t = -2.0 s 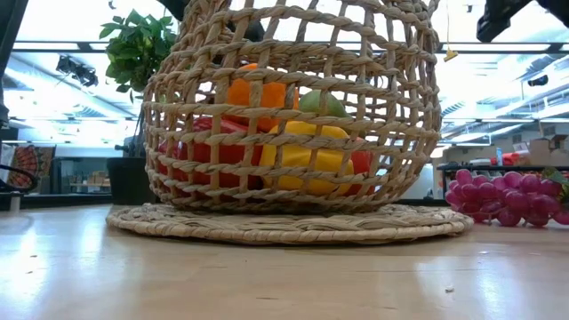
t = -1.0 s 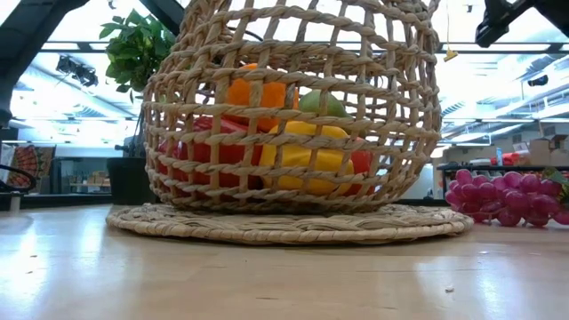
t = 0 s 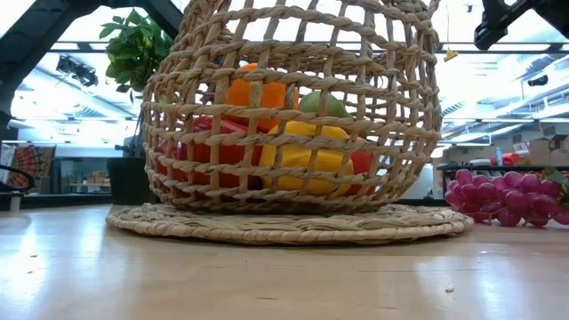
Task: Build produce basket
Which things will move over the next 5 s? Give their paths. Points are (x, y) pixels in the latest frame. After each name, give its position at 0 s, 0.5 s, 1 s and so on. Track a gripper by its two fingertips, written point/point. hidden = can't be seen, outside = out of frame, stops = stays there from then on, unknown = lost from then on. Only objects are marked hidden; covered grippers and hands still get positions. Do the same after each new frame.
robot's left gripper: (232, 203)/(246, 203) (243, 175)/(255, 172) (270, 97)/(280, 88) (284, 10)/outside outside outside outside outside outside outside outside

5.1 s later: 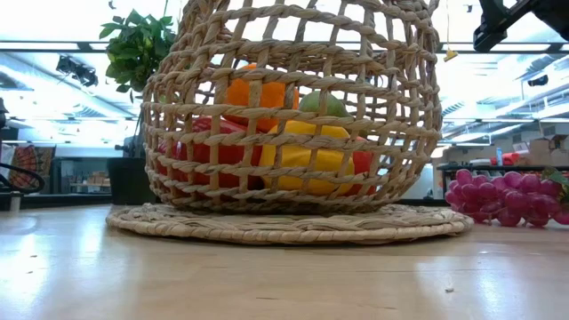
green lime: hidden hidden hidden hidden hidden hidden hidden (337, 62) (373, 131) (384, 153) (384, 153)
robot's left gripper: outside outside outside outside outside outside (327, 2)/outside (300, 67)/(305, 42) (299, 67)/(300, 41) (306, 64)/(309, 38) outside

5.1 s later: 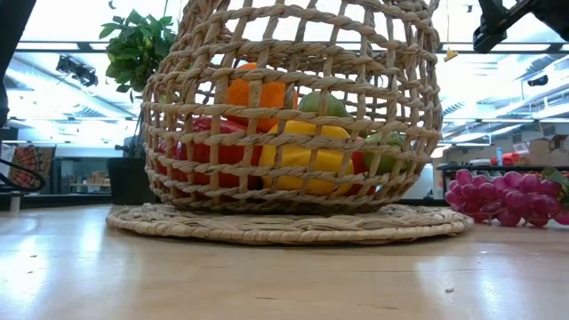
robot's left gripper: outside (283, 63)/(288, 55) (262, 100)/(267, 95) (241, 130)/(248, 128) (240, 155)/(256, 152) (243, 172)/(259, 173) (240, 182)/(255, 185) (242, 177)/(256, 177) (273, 146)/(288, 138) (311, 75)/(327, 57) outside

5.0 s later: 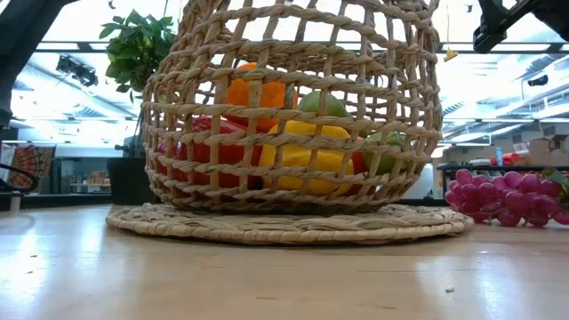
green bell pepper: hidden hidden hidden hidden hidden hidden (298, 9) (329, 29) (369, 83) (356, 94) (351, 95)
robot's left gripper: outside outside outside outside outside outside (297, 29)/outside (306, 22)/outside (311, 24)/outside outside outside

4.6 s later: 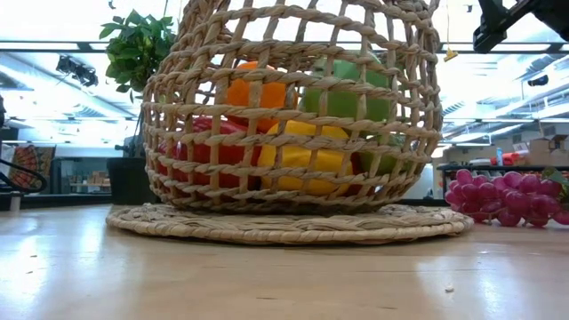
bunch of purple grapes: (510, 197) (510, 197) (510, 197) (510, 197) (510, 197) (510, 197) (510, 197) (508, 197) (505, 197) (507, 190) (508, 149)
robot's left gripper: outside outside (186, 1)/outside (149, 19)/outside (141, 35)/outside (149, 78)/(146, 27) (150, 106)/(151, 58) (151, 113)/(154, 70) stops
robot's right gripper: outside outside outside outside outside/(484, 54) (476, 113)/(487, 134) (485, 162)/(502, 181) (480, 208)/(494, 214) (482, 213)/(494, 218) (490, 211)/(497, 216) (499, 175)/(507, 179)

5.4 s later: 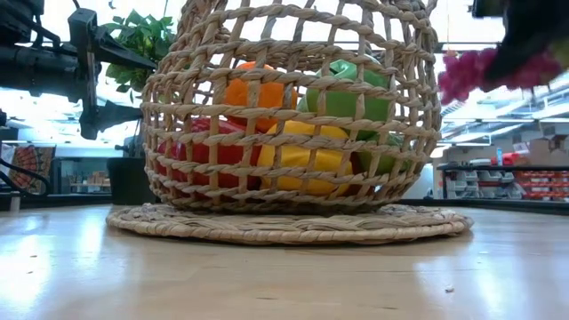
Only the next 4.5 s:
green bell pepper: (349, 96) (349, 96) (349, 96) (349, 96) (349, 96) (359, 90) stops
bunch of purple grapes: (501, 71) hidden hidden hidden hidden (287, 68) (269, 100) stops
orange bell pepper: (259, 96) (259, 96) (259, 96) (259, 96) (259, 96) (254, 95) (206, 94) stops
robot's right gripper: (487, 90)/(485, 101) outside outside outside outside outside outside outside outside outside

